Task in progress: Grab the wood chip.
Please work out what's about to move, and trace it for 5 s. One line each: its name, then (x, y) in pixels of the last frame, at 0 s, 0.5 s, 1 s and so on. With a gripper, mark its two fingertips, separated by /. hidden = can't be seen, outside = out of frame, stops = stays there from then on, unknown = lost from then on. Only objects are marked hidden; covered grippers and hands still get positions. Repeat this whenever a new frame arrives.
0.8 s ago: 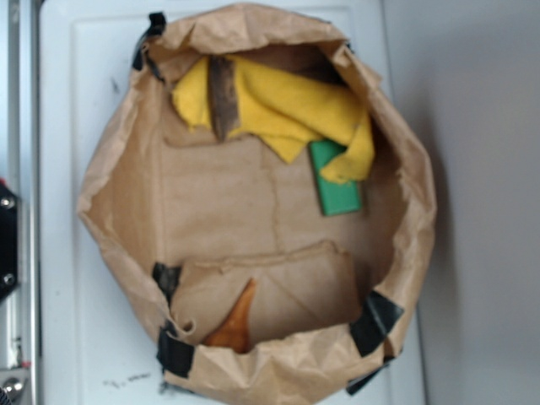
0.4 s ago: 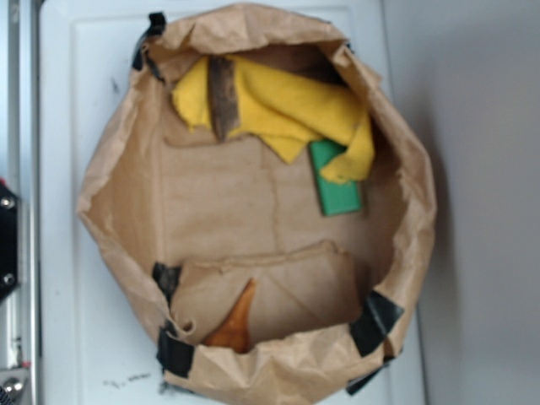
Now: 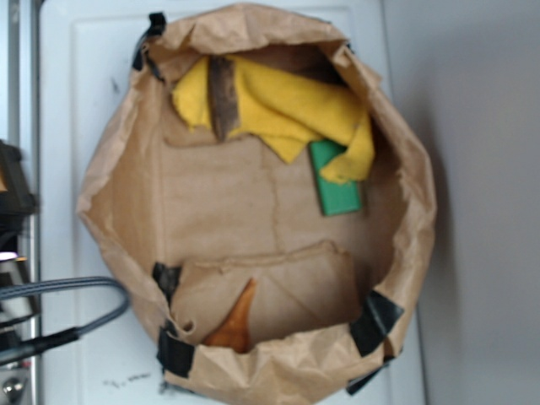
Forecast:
black robot gripper: outside outside (103, 152)/(103, 245) (180, 121)/(200, 212) (257, 114)/(291, 194) (229, 82)/(284, 141) (218, 72)/(277, 122) (223, 86)/(278, 129) (224, 93)/(280, 135) (230, 102)/(287, 146) (240, 113)/(296, 159)

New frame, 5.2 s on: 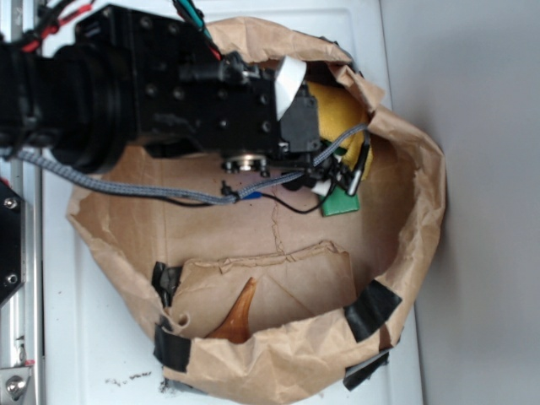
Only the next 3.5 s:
yellow cloth: (285, 111) (285, 111) (285, 111) (285, 112) (283, 114) (296, 124) (308, 133) (320, 143)
black robot gripper: (245, 118)/(300, 165) (223, 107)/(278, 154) (201, 96)/(257, 143) (201, 92)/(250, 131) (215, 94)/(253, 116) (228, 108)/(260, 128) (242, 121)/(266, 139) (255, 134)/(273, 150)

